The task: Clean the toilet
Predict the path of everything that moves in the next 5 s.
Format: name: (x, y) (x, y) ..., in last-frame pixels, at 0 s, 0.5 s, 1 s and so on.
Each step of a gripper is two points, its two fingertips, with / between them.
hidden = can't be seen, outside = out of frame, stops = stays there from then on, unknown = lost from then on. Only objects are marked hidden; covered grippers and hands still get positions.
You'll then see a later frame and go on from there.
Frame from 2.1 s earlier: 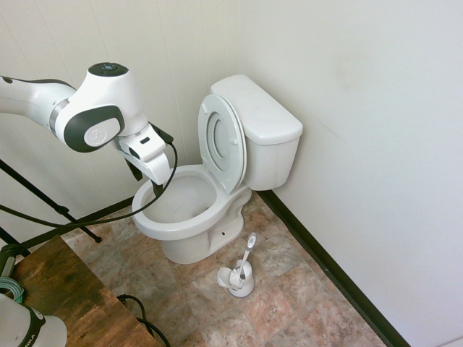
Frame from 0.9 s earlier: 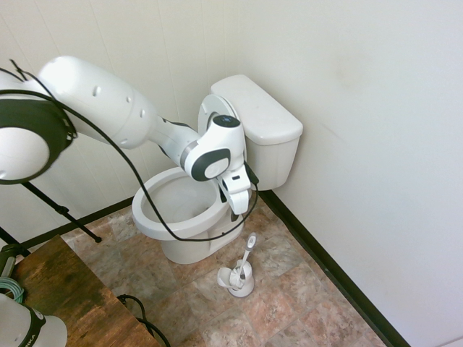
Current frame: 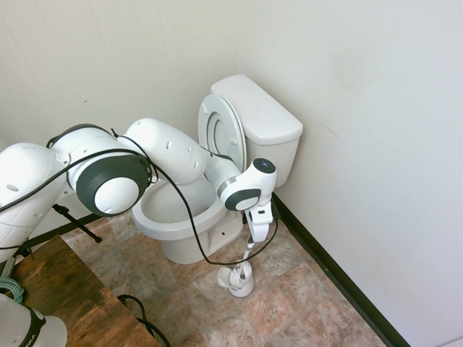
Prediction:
white toilet brush: (242, 262) (242, 262) (242, 262) (242, 262) (242, 262) (242, 262) (242, 262) (239, 260) (237, 249) (234, 237) (221, 216)
robot gripper: (245, 223)/(254, 243) (246, 228)/(253, 248) (246, 230)/(252, 249) (246, 233)/(251, 249) (247, 236)/(252, 248) (249, 240)/(252, 246) (249, 241)/(251, 247) (242, 241)/(244, 248) (235, 227)/(238, 233) (229, 212)/(232, 218) (211, 187)/(214, 193)

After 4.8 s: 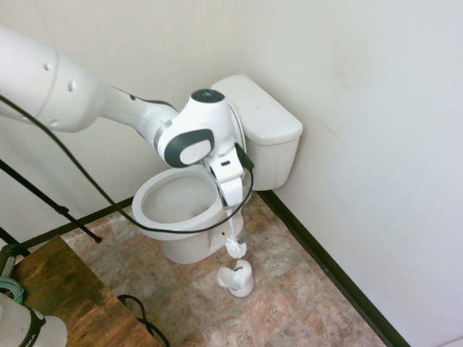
white toilet brush: (232, 231) (204, 194) (185, 175) (184, 174) (195, 182) (196, 183) (189, 188) (187, 196) (192, 201) (204, 193) (201, 186)
robot gripper: (225, 203)/(228, 210) (189, 163)/(193, 169) (170, 147)/(174, 152) (173, 151)/(176, 156) (185, 160)/(188, 165) (185, 161)/(188, 166) (177, 165)/(179, 170) (175, 174)/(178, 179) (182, 181)/(185, 186) (200, 174)/(202, 179) (198, 165)/(201, 170)

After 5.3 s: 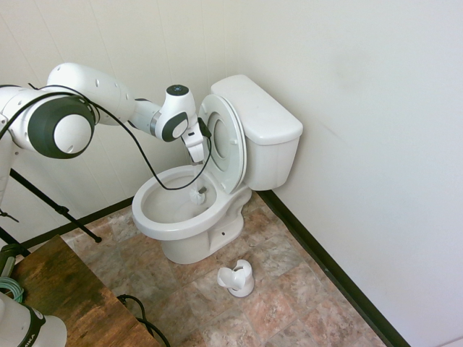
white toilet brush: (198, 183) (200, 176) (203, 169) (211, 172) (228, 197) (233, 223) (233, 243) (229, 253) (232, 257) (236, 259) (238, 261)
robot gripper: (194, 160)/(197, 165) (194, 151)/(197, 157) (195, 143)/(198, 149) (202, 146)/(205, 152) (221, 173)/(224, 179) (230, 198)/(233, 205) (231, 219)/(234, 226) (231, 230)/(233, 237) (236, 234)/(238, 241) (242, 237)/(244, 244) (246, 239)/(248, 246)

